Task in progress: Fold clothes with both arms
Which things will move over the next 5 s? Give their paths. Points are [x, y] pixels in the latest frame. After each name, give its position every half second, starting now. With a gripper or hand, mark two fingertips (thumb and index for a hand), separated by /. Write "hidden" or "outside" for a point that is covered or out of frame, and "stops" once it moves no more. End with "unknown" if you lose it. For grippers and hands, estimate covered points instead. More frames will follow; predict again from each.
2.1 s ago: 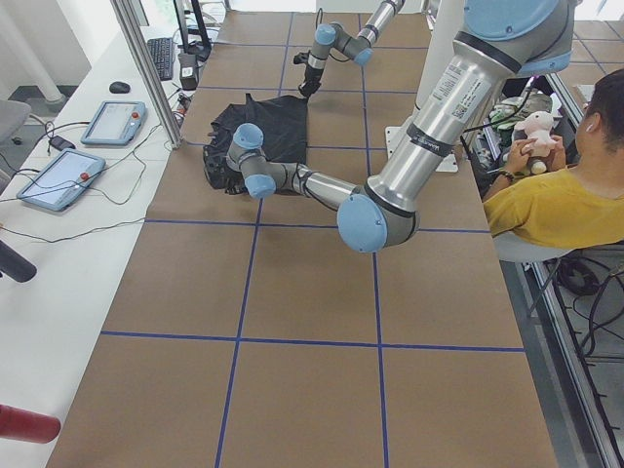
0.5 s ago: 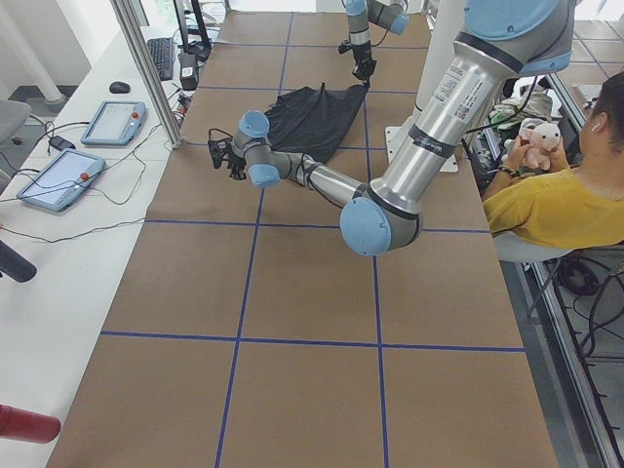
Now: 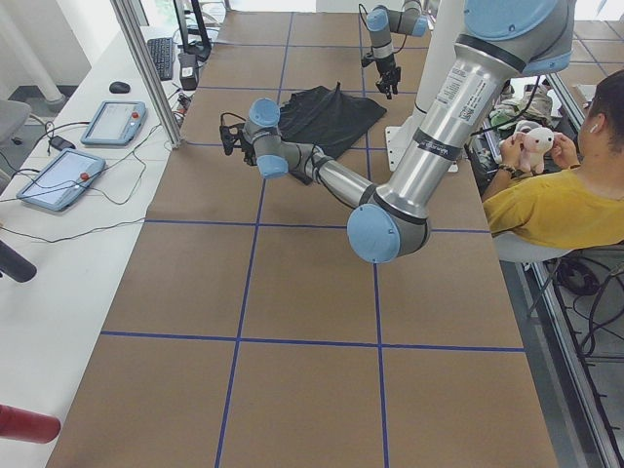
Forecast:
black T-shirt: [316, 127] [316, 127] [316, 127] [316, 127] [316, 127] [316, 127] [314, 128] [305, 135] [296, 141] [288, 145] [281, 147]
pink plush toy: [534, 147] [536, 148] [536, 148] [536, 147] [543, 147] [552, 147] [556, 145] [547, 142] [539, 138] hidden hidden
hand on the left: [520, 146]/[516, 135] [520, 146]/[516, 134] [519, 145]/[517, 133] [519, 145]/[518, 132] [528, 144]/[530, 134] [524, 151]/[529, 141] [516, 159]/[521, 148] [523, 158]/[522, 144] [531, 156]/[524, 140] stops
hand on the right: [554, 146]/[557, 134] [554, 146]/[558, 133] [558, 145]/[561, 133] [561, 145]/[565, 133] [564, 140]/[565, 127] outside outside outside [539, 157]/[549, 146] [540, 156]/[550, 144] [541, 153]/[551, 141]
robot's left gripper: [247, 160]/[245, 151] [273, 167]/[270, 154] [300, 176]/[295, 165] [307, 183]/[303, 173] [310, 186]/[305, 176] [309, 186]/[305, 177] [305, 179]/[305, 179] [291, 177]/[291, 176] [241, 173]/[241, 172] [206, 164]/[206, 164] [194, 164]/[194, 164]
robot's right gripper: [391, 96]/[395, 92] [358, 86]/[372, 80] [324, 79]/[337, 77] [314, 80]/[327, 78] [311, 78]/[325, 76] [310, 76]/[324, 75] [308, 74]/[322, 72] [306, 72]/[320, 70] [304, 69]/[319, 68] stops

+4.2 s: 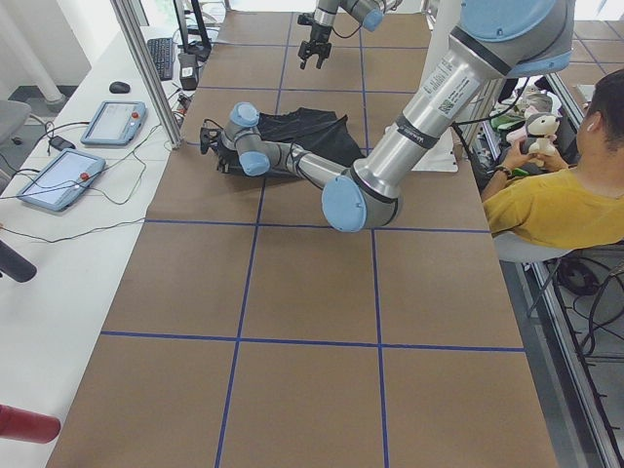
black T-shirt: [292, 144] [285, 146] [278, 148] [271, 150] [271, 150] [271, 150] [271, 150] [271, 150] [271, 150] [277, 147] [285, 142]
pink plush toy: [534, 137] hidden hidden hidden hidden hidden [531, 133] [541, 137] [552, 141] [553, 144] [553, 147]
cream and grey plush toy: [541, 137] [539, 137] [537, 137] [535, 137] [539, 142] [542, 147] [546, 153] [536, 150] [526, 146] stops
hand on the left: [534, 155]/[525, 138] [534, 153]/[524, 138] [534, 152]/[523, 138] [534, 150]/[523, 138] [537, 149]/[524, 138] [539, 148]/[525, 137] [542, 146]/[527, 137] [528, 149]/[516, 138] [514, 152]/[504, 140] [517, 153]/[507, 142] [524, 153]/[512, 144]
hand on the right: [539, 157]/[549, 146] [540, 154]/[551, 143] [542, 152]/[552, 139] [543, 149]/[554, 136] [546, 153]/[556, 137] [548, 158]/[558, 139] [551, 162]/[560, 141] [558, 156]/[564, 137] [566, 149]/[569, 133] [564, 147]/[566, 133] [560, 146]/[561, 134]
robot's left gripper: [220, 168]/[220, 168] [199, 163]/[199, 162] [190, 165]/[190, 164] [176, 172]/[179, 159] [185, 172]/[189, 152] [202, 187]/[206, 166] [205, 194]/[208, 172] [205, 194]/[208, 173] [205, 194]/[208, 173] [205, 193]/[208, 171] [205, 190]/[208, 167]
robot's right gripper: [303, 67]/[318, 67] [302, 67]/[317, 66] [302, 70]/[317, 70] [305, 82]/[319, 81] [319, 105]/[327, 100] [331, 123]/[327, 112] [330, 134]/[325, 126] [333, 136]/[328, 127] [331, 133]/[329, 130] [328, 126]/[328, 126] [338, 106]/[338, 106]

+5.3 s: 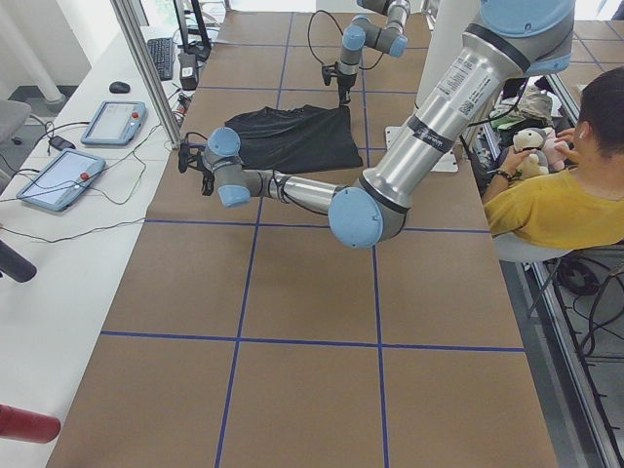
hand on the left: [529, 153]/[516, 145] [528, 154]/[516, 145] [527, 155]/[516, 145] [525, 159]/[515, 149] [523, 165]/[513, 155] [525, 170]/[515, 161] [527, 172]/[517, 165] [531, 168]/[520, 164] [530, 164]/[521, 157] [528, 160]/[522, 150] [527, 156]/[523, 144]
hand on the right: [557, 145]/[558, 135] [552, 151]/[551, 140] [548, 156]/[544, 146] [545, 162]/[541, 152] [543, 167]/[542, 157] [544, 166]/[544, 156] [544, 166]/[545, 156] [541, 167]/[539, 157] [543, 165]/[543, 153] [547, 163]/[549, 149] [550, 162]/[553, 146]
robot's right gripper: [342, 106]/[342, 106] [341, 107]/[339, 97] [326, 112]/[324, 98] [314, 117]/[312, 112] [315, 125]/[312, 118] [318, 126]/[314, 120] [316, 124]/[315, 121] [312, 116]/[311, 116] [319, 109]/[319, 109] [320, 109]/[317, 97] [322, 110]/[330, 100]

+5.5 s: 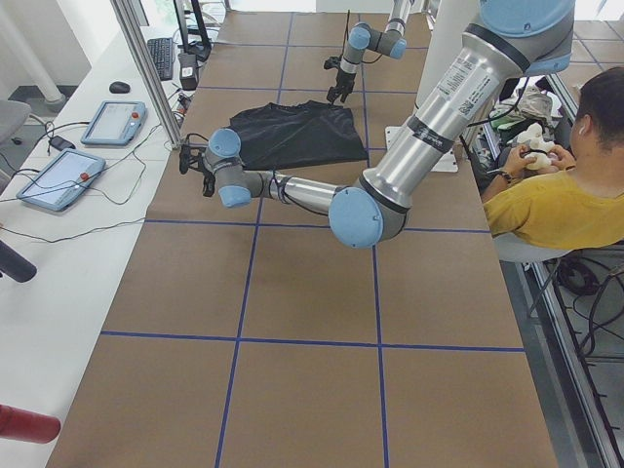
pink plush toy: hidden hidden hidden hidden hidden [539, 165] [542, 159] [545, 154] [543, 150] [541, 147] [539, 144]
cream and grey plush toy: [536, 148] [536, 149] [535, 149] [526, 141] [515, 131] [507, 126] [504, 127] [501, 129] hidden hidden hidden
hand on the left: [533, 159]/[525, 145] [533, 162]/[524, 149] [533, 164]/[524, 152] [527, 159]/[517, 149] [519, 151]/[508, 144] [512, 147]/[501, 141] [508, 147]/[497, 142] [505, 148]/[494, 143] [500, 149]/[491, 142] [496, 149]/[489, 141] [492, 149]/[487, 139]
robot's left gripper: [206, 190]/[209, 168] [206, 190]/[209, 168] [206, 190]/[209, 168] [206, 191]/[209, 169] [207, 192]/[209, 170] [207, 192]/[209, 170] [207, 189]/[209, 167] [224, 180]/[222, 154] [272, 169]/[266, 145] [315, 166]/[307, 144] [337, 169]/[328, 149]
robot's right gripper: [330, 106]/[342, 101] [337, 109]/[349, 104] [338, 110]/[349, 105] [339, 110]/[349, 106] [339, 111]/[347, 108] [341, 109]/[341, 109] [341, 106]/[341, 106] [348, 108]/[349, 108] [356, 107]/[356, 106] stops

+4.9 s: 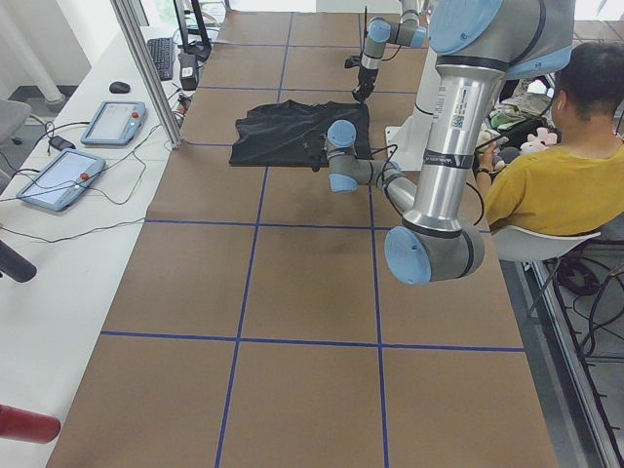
black T-shirt: [302, 134] [302, 134] [302, 134] [302, 134] [302, 134] [303, 134] [305, 132] [307, 129] [294, 129] [289, 130] [286, 132]
pink plush toy: [539, 144] hidden hidden hidden [524, 98] hidden hidden hidden hidden hidden hidden
hand on the left: [492, 149]/[487, 139] outside outside outside outside outside outside [490, 131]/[485, 123] outside outside outside
robot's left gripper: [334, 169]/[325, 148] [355, 167]/[345, 150] [367, 167]/[358, 153] [373, 168]/[365, 157] [373, 168]/[368, 160] [370, 163]/[369, 162] [372, 150]/[372, 150] [358, 127]/[358, 127] [302, 126]/[302, 126] [273, 135]/[273, 135] [257, 140]/[257, 140]
robot's right gripper: [359, 106]/[359, 106] [360, 106]/[360, 106] [360, 107]/[361, 106] [360, 106]/[361, 106] [361, 106]/[361, 106] [362, 105]/[362, 104] [363, 102]/[363, 102] [365, 83]/[365, 83] [330, 80]/[330, 80] [289, 90]/[289, 90] [277, 94]/[277, 94]

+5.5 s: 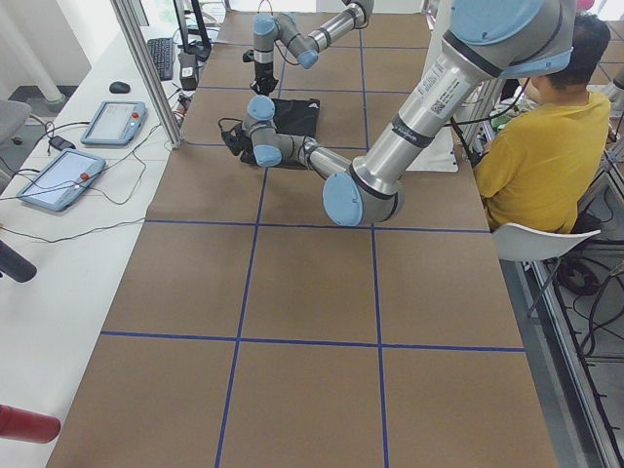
hand on the left: outside [492, 146]/[487, 142] outside outside outside outside outside outside outside outside [501, 176]/[495, 171]
robot's left gripper: [245, 152]/[243, 149] [233, 162]/[223, 146] [227, 158]/[220, 136] [215, 183]/[218, 160] [205, 239]/[218, 216] [187, 290]/[208, 264] [191, 313]/[210, 283] [202, 305]/[216, 273] [213, 307]/[227, 274] [211, 297]/[226, 265] [218, 291]/[233, 259]
robot's right gripper: [265, 101]/[266, 101] [245, 97]/[257, 93] [238, 87]/[254, 81] [243, 66]/[252, 58] [257, 41]/[259, 31] [274, 22]/[275, 15] [282, 18]/[282, 12] stops

